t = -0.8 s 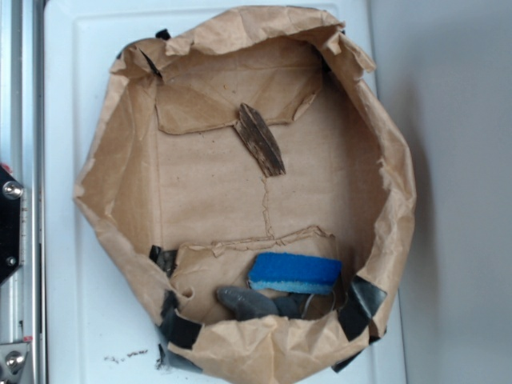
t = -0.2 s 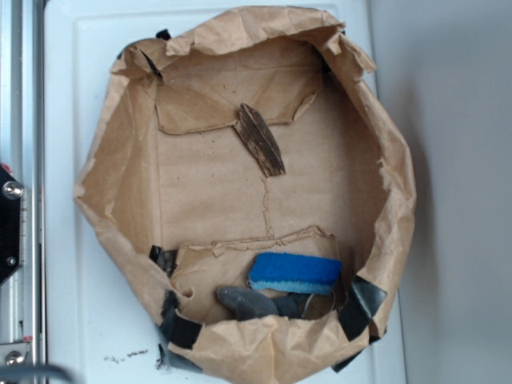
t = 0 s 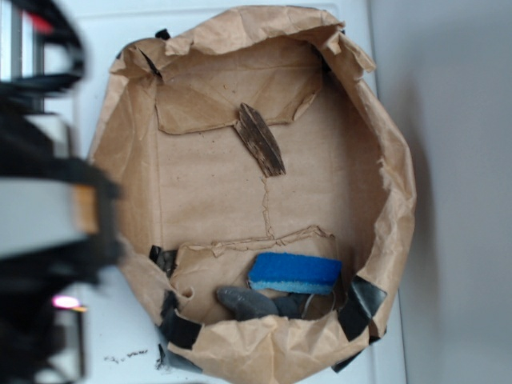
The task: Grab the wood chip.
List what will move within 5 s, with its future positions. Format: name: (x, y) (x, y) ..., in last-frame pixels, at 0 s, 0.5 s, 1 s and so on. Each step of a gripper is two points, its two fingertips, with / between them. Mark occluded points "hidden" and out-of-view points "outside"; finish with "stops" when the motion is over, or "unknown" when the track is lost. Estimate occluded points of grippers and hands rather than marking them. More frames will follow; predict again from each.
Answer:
black robot gripper: (28, 268)/(72, 208) (113, 223)/(169, 166) (164, 196)/(228, 140) (200, 192)/(262, 140) (217, 180)/(274, 136) (230, 173)/(281, 136) (253, 176)/(302, 141) (272, 180)/(319, 145) (260, 173)/(305, 138) (249, 166)/(293, 132) (255, 165)/(297, 132)

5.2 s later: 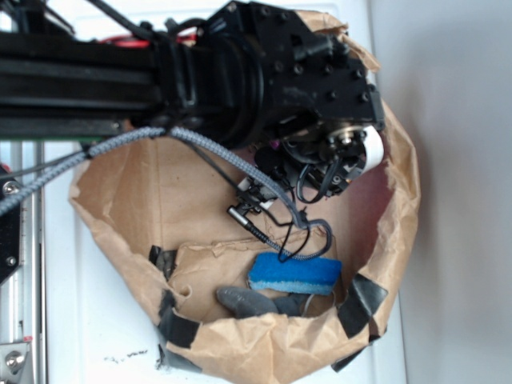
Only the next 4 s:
dark brown wood chip: (261, 141) (261, 141) hidden hidden hidden hidden hidden hidden (195, 186)
black robot gripper: (258, 164)/(300, 132) (246, 164)/(288, 131) (238, 154)/(280, 124) (243, 151)/(278, 129) (252, 144)/(270, 134) (234, 149)/(253, 139) (195, 146)/(216, 133) (193, 186)/(214, 170) (202, 202)/(219, 181)

